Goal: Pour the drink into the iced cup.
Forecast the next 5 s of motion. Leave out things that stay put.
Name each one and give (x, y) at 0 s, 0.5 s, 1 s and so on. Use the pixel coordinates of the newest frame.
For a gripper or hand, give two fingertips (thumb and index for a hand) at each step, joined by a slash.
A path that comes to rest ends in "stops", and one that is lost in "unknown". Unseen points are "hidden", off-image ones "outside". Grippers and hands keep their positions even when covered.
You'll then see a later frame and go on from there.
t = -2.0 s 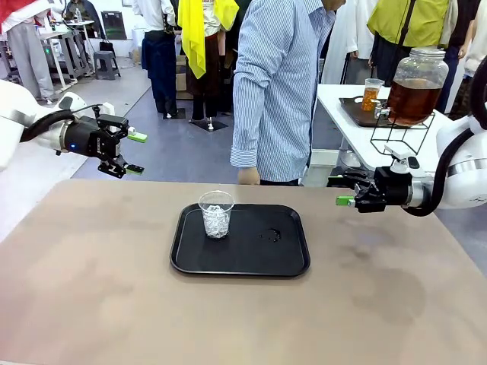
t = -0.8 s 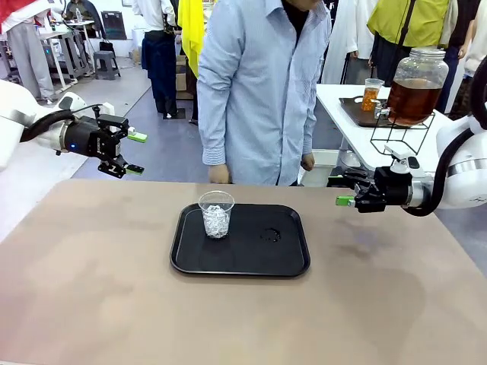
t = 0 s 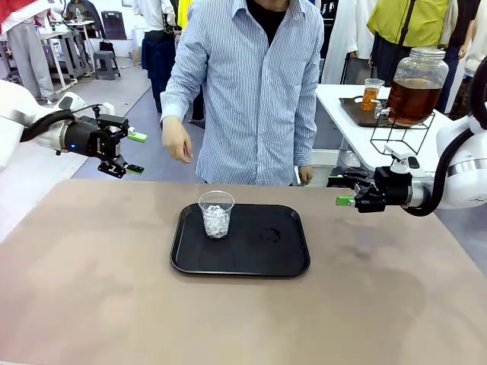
hand on the left: (190, 156)/(188, 162) (203, 170)/(204, 184) (213, 180)/(217, 202) (211, 177)/(215, 198) (209, 174)/(213, 193) (211, 171)/(215, 191) stops
robot's left gripper: (146, 141)/(143, 170) (146, 141)/(143, 170) (146, 141)/(143, 170) (146, 141)/(143, 170) (142, 146)/(146, 162) (141, 154)/(146, 163) (141, 159)/(147, 160) (150, 182)/(155, 167) (157, 196)/(162, 178) (156, 195)/(161, 177) (169, 206)/(172, 186)

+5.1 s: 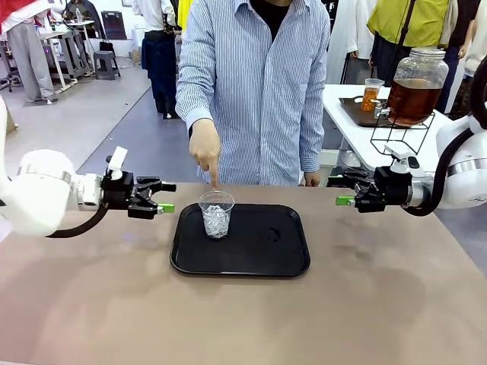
hand on the left: (212, 168)/(215, 189) (209, 166)/(213, 187) (205, 163)/(210, 185) (206, 162)/(211, 183) (204, 155)/(203, 169) (198, 161)/(193, 169) (202, 170)/(197, 175) (205, 175)/(200, 179) stops
hand on the right: (307, 184)/(311, 188) (307, 186)/(310, 189) (307, 185)/(310, 189) (307, 184)/(310, 188) (306, 184)/(309, 188) (305, 186)/(309, 189) (304, 185)/(308, 188) (304, 183)/(307, 187) (303, 182)/(307, 186) (302, 180)/(306, 184) (302, 176)/(306, 179)
robot's left gripper: (172, 208)/(175, 188) (182, 211)/(184, 191) (188, 223)/(190, 203) (189, 225)/(191, 204) (195, 225)/(197, 205) (200, 225)/(202, 204) (205, 225)/(207, 205) (210, 225)/(213, 206) (214, 225)/(217, 206) (218, 224)/(221, 205) (223, 222)/(225, 208)

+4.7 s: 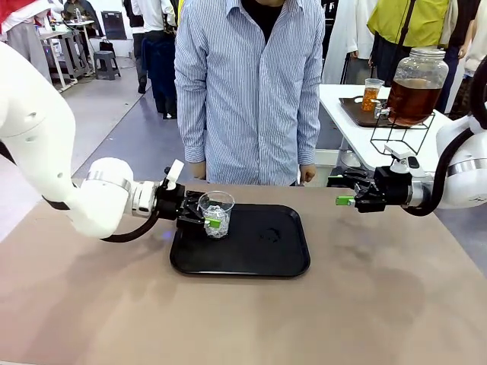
clear plastic cup with ice: (216, 215) (218, 215) (227, 193) (234, 174) (240, 159) stops
hand on the left: (205, 176)/(201, 179) (205, 176)/(201, 179) (205, 176)/(200, 179) (225, 166)/(220, 172) (248, 156)/(241, 164) (270, 139)/(251, 142) (267, 132)/(236, 129) (261, 145)/(231, 144) (260, 145)/(228, 149) stops
hand on the right: (302, 179)/(306, 182) (302, 175)/(306, 178) (300, 174)/(304, 178) (304, 179)/(307, 182) (307, 182)/(311, 186) (311, 182)/(315, 186) (316, 182)/(320, 186) stops
robot's left gripper: (220, 224)/(222, 206) (224, 221)/(226, 209) (234, 194)/(235, 183) (247, 159)/(245, 151) (247, 161)/(245, 153) (247, 161)/(245, 153) (247, 161)/(245, 153) (247, 161)/(245, 153) (247, 161)/(245, 153) (247, 161)/(245, 152) (243, 163)/(241, 151)

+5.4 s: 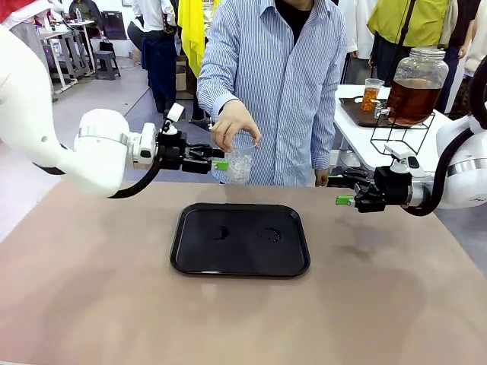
clear plastic cup with ice: (239, 160) (238, 160) (236, 159) (235, 160) (244, 157) (299, 141) (353, 124) (366, 129) stops
hand on the left: (257, 145)/(228, 149) (255, 144)/(228, 149) (252, 143)/(224, 149) (250, 144)/(225, 151) (260, 141)/(240, 149) (316, 127)/(308, 131) (372, 112)/(375, 114) (382, 101)/(386, 99) (386, 102)/(391, 99) stops
hand on the right: (317, 183)/(321, 186) (317, 182)/(321, 186) (316, 182)/(320, 185) (311, 179)/(316, 181) (311, 172)/(317, 173) (328, 148)/(336, 146) (345, 123)/(355, 119) (360, 129)/(366, 122) (363, 129)/(371, 122) stops
robot's left gripper: (229, 166)/(228, 154) (194, 182)/(197, 167) (165, 188)/(169, 169) stops

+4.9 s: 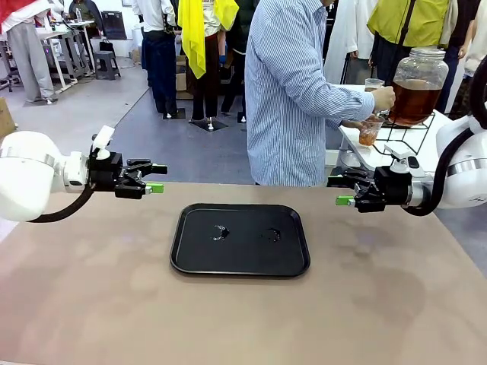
clear plastic cup with ice: (370, 130) (370, 130) (369, 130) (369, 129) (368, 128) (364, 124) (358, 116) (361, 98) (371, 100) (377, 109) (377, 109)
hand on the left: (389, 103)/(393, 100) (389, 103)/(393, 100) (388, 103)/(393, 100) (384, 104)/(388, 100) (379, 104)/(385, 100) (376, 107)/(382, 106) (369, 118)/(375, 120) (361, 127)/(366, 132) (351, 138)/(354, 141) (347, 139)/(350, 144) (316, 164)/(315, 171)
hand on the right: (362, 128)/(371, 122) (362, 128)/(371, 122) (362, 128)/(370, 122) (361, 127)/(369, 121) (359, 125)/(368, 120) (356, 120)/(365, 115) (351, 113)/(360, 106) (357, 94)/(366, 87) (381, 100)/(384, 92) (377, 105)/(384, 99) outside

